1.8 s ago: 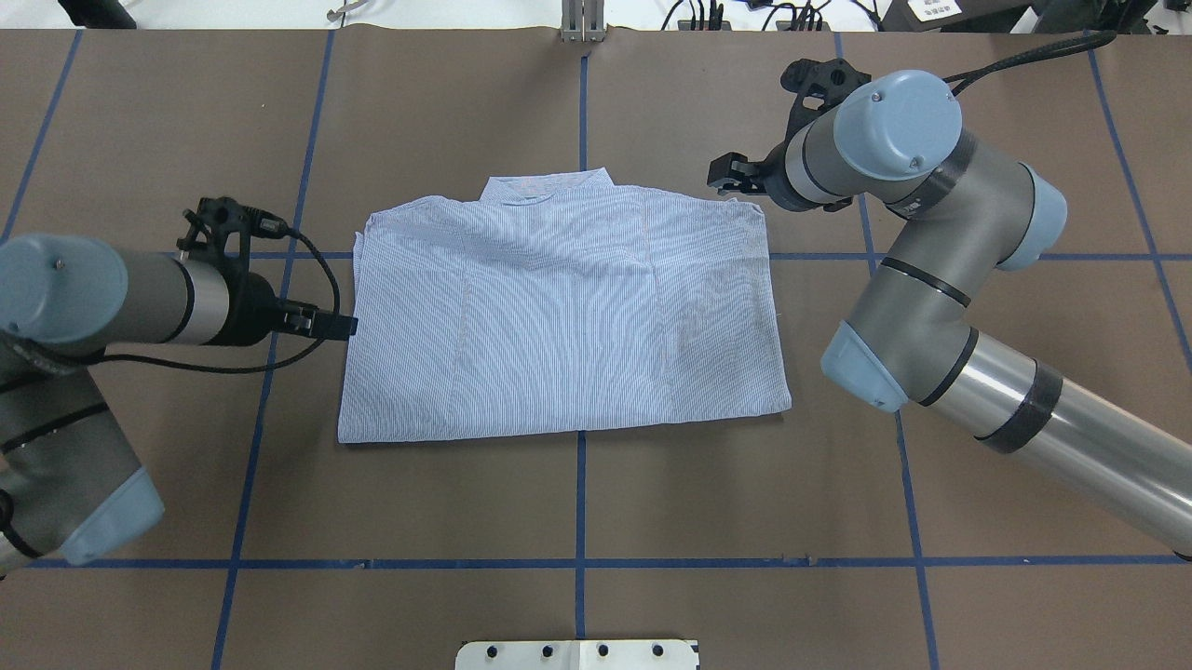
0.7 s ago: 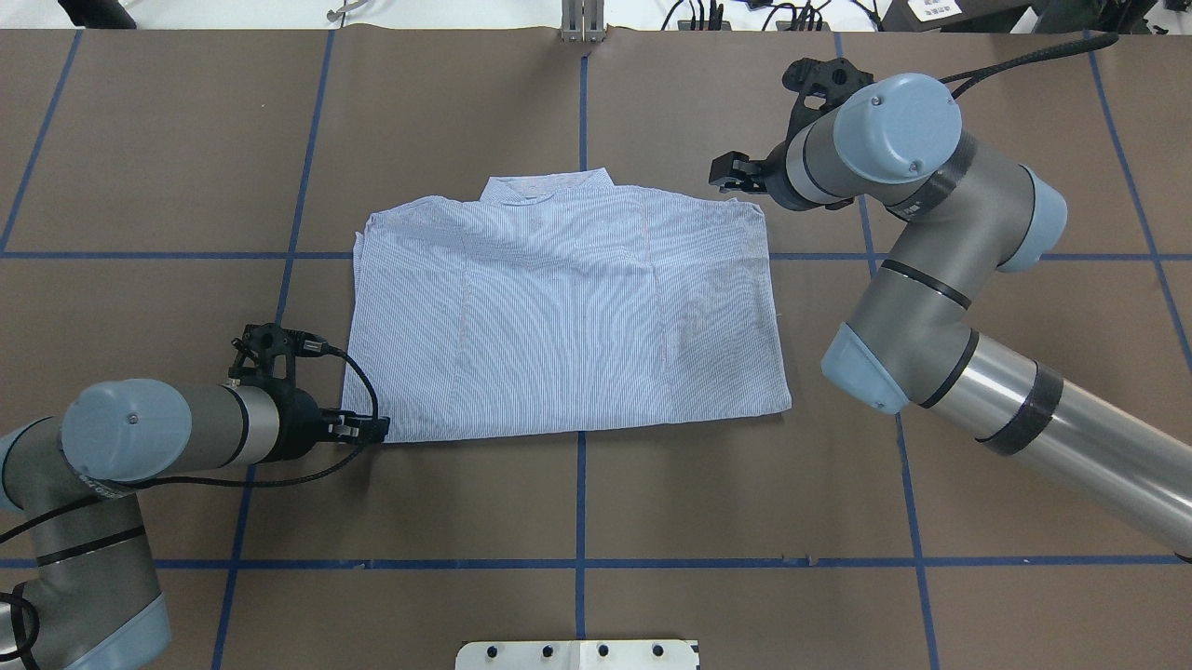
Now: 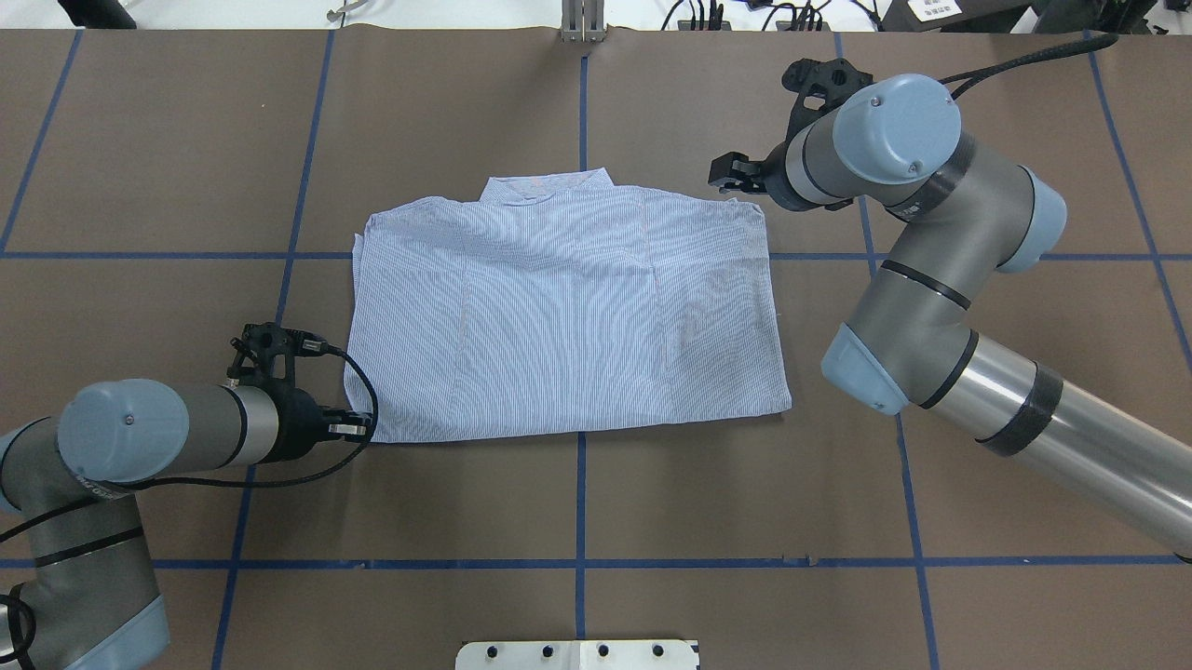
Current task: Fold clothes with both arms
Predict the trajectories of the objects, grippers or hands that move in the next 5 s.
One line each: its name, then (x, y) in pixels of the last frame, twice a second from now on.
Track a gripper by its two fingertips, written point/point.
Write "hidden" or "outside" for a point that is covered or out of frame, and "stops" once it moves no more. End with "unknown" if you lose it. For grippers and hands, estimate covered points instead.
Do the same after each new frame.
light blue striped shirt: (566, 313) (546, 308) (542, 292) (540, 274) (538, 257) (538, 257) (538, 257) (538, 257) (538, 259) (536, 268) (536, 278)
robot's left gripper: (369, 420)/(370, 420) (339, 377)/(339, 377) (326, 240)/(327, 240) (384, 140)/(385, 140) (372, 120)/(402, 127) (335, 138)/(394, 153) (327, 146)/(385, 160) (325, 149)/(383, 163) (324, 149)/(383, 163) (325, 148)/(384, 163) (336, 167)/(394, 177)
robot's right gripper: (724, 187)/(791, 201) (721, 192)/(788, 206) (717, 195)/(784, 208) (711, 196)/(778, 210) (684, 218)/(749, 236) (670, 269)/(730, 296) (672, 314)/(724, 343) (683, 332)/(727, 356) (686, 342)/(710, 356) (694, 345)/(695, 346) (675, 382)/(676, 382)

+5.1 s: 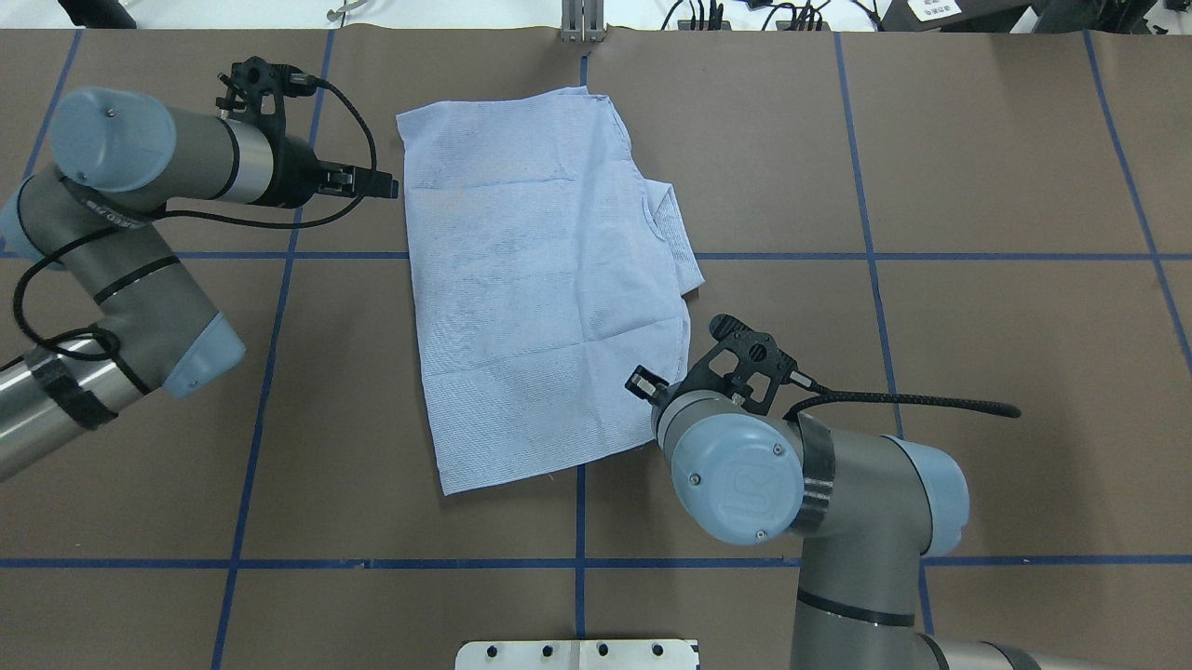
light blue striped shirt: (544, 289) (553, 305) (553, 305) (553, 305) (553, 305) (553, 305) (553, 305) (558, 312) (572, 376) (576, 392) (574, 364)
robot's left gripper: (341, 192)/(398, 199) (356, 375)/(413, 375) (404, 505)/(465, 495) (452, 519)/(500, 506) (459, 505)/(493, 495) (454, 498)/(485, 487) (459, 499)/(476, 493) (473, 495)/(473, 495) (463, 518)/(463, 518) (446, 480)/(447, 480) (467, 342)/(467, 342)
robot's right gripper: (671, 397)/(672, 398) (679, 417)/(681, 417) (682, 416)/(683, 417) (682, 416)/(683, 417) (681, 416)/(682, 417) (681, 416)/(682, 417) (682, 416)/(683, 417) (687, 417)/(688, 418) (708, 471)/(709, 472) (737, 449)/(738, 450) (701, 349)/(703, 350)

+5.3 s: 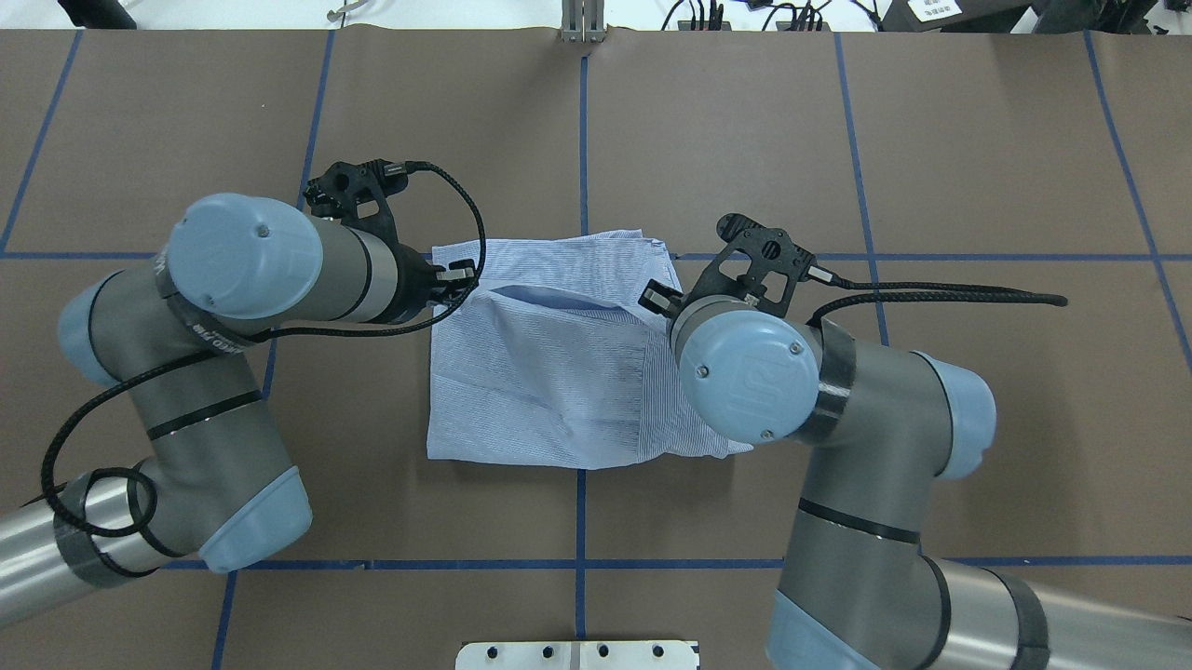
light blue striped shirt: (574, 354) (568, 339) (563, 328) stops
robot's left gripper: (457, 297)/(457, 297) (457, 261)/(458, 261) (449, 252)/(450, 252) (384, 210)/(440, 215) (253, 181)/(317, 204) (49, 147)/(112, 189) outside outside outside outside outside
robot's right gripper: (690, 311)/(691, 312) (662, 270)/(663, 271) (664, 254)/(668, 256) (668, 213)/(723, 227) (811, 191)/(887, 192) (1117, 211)/outside outside outside outside outside outside

